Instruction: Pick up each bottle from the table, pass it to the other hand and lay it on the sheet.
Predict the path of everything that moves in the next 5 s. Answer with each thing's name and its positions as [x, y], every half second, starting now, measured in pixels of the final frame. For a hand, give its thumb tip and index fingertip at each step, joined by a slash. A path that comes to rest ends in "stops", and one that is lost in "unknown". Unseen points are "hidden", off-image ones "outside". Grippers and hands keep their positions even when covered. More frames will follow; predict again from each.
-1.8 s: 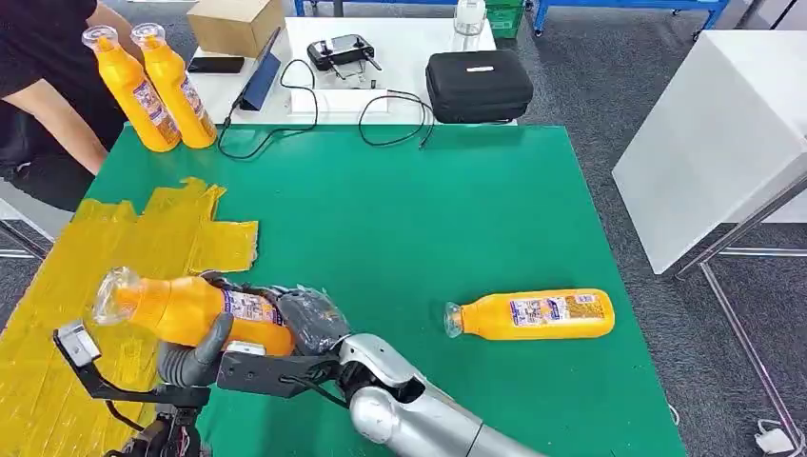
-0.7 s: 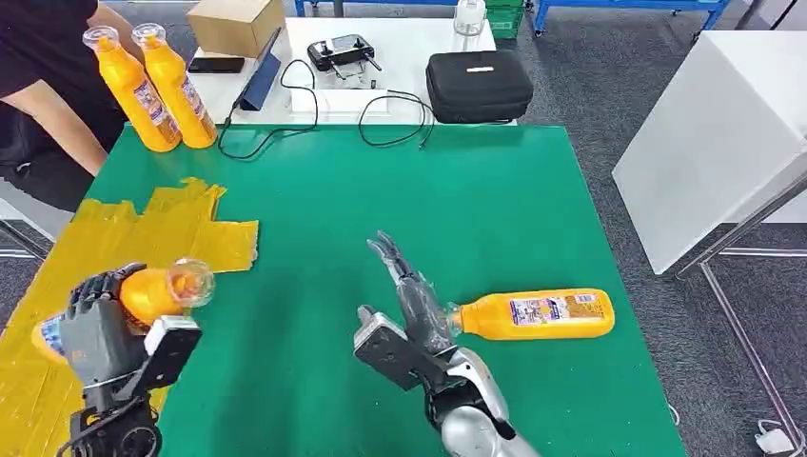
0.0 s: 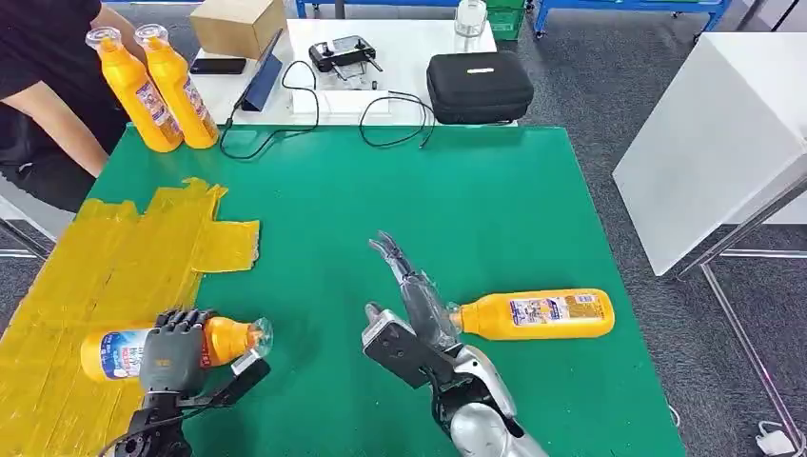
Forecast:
orange Tide bottle: [171, 350] [177, 341] [192, 332] [192, 332] [192, 332] [192, 332] [172, 293] [92, 168] [88, 118] [106, 92] [106, 92]
left robot hand: [218, 356]/[213, 312] [231, 353]/[200, 280] [235, 355]/[212, 288] [195, 333]/[173, 275] [155, 311]/[134, 261] [121, 321]/[111, 266] [119, 320]/[114, 260] [116, 314]/[117, 253] [112, 313]/[116, 250] [110, 312]/[115, 249] [101, 306]/[111, 243]
right robot hand: [371, 304]/[369, 240] [368, 308]/[367, 245] [377, 316]/[378, 251] [414, 345]/[434, 271] [450, 374]/[489, 292] [541, 398]/[576, 314] [574, 387]/[616, 313] [569, 369]/[619, 308] [565, 358]/[611, 299] [561, 347]/[601, 290] [547, 339]/[583, 285]
person's right hand: outside outside outside outside [111, 168]/[116, 181] [151, 251]/[141, 271] [143, 262]/[120, 303] [100, 185]/[111, 217] [92, 140]/[102, 160] [95, 106]/[91, 116] outside

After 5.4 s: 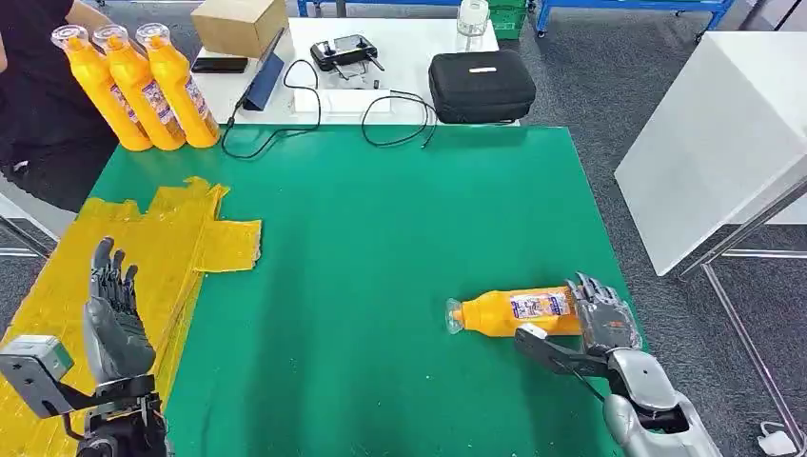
orange Tide bottle: [533, 312] [527, 311] [519, 304] [509, 295] [475, 288] [427, 284] [385, 277] [354, 266] [308, 266] [277, 273] [270, 276]
left robot hand: [93, 300]/[107, 239] [95, 298]/[108, 237] [96, 295]/[110, 236] [108, 293]/[133, 238] [163, 306]/[179, 244] [243, 327]/[232, 251] [308, 342]/[276, 254] [309, 334]/[275, 246] [306, 327]/[268, 241] [305, 324]/[265, 237] [303, 322]/[267, 234]
right robot hand: [536, 332]/[567, 280] [526, 327]/[547, 268] [521, 322]/[533, 273] [516, 317]/[526, 274] [481, 318]/[497, 273] [425, 325]/[449, 274] [376, 328]/[408, 271] [352, 319]/[380, 260] [321, 320]/[337, 258] [303, 328]/[310, 263] [299, 330]/[304, 265]

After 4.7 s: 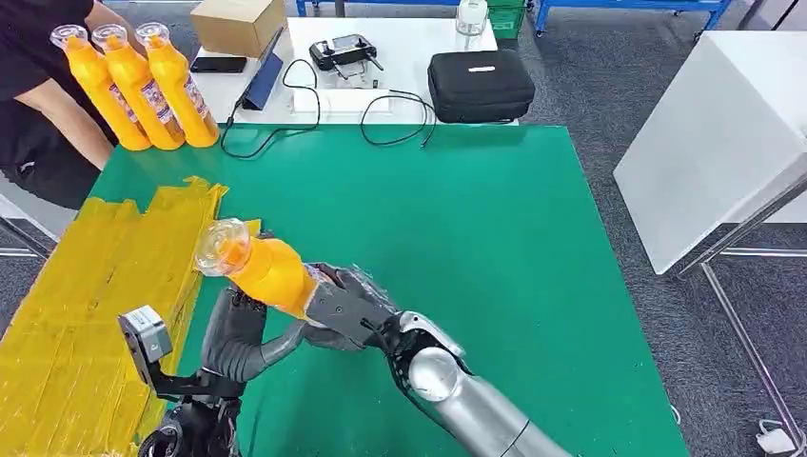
orange Tide bottle: [271, 275] [270, 276] [254, 275] [247, 267] [243, 265] [248, 267] [250, 271] [224, 285] [193, 301] [187, 310] [187, 293]
left robot hand: [304, 323]/[267, 234] [303, 322]/[266, 234] [284, 321]/[258, 223] [275, 314]/[249, 214] [270, 311]/[254, 221] [273, 314]/[256, 225] [273, 315]/[255, 228] [254, 319]/[240, 243] [231, 323]/[223, 261] [228, 323]/[225, 270] [230, 323]/[216, 267]
right robot hand: [300, 329]/[304, 264] [299, 331]/[304, 266] [276, 322]/[284, 260] [267, 314]/[275, 252] [265, 312]/[272, 249] [266, 317]/[269, 240] [268, 322]/[276, 245] [285, 316]/[290, 248] [305, 307]/[306, 250] [315, 303]/[313, 250] [317, 305]/[314, 252]

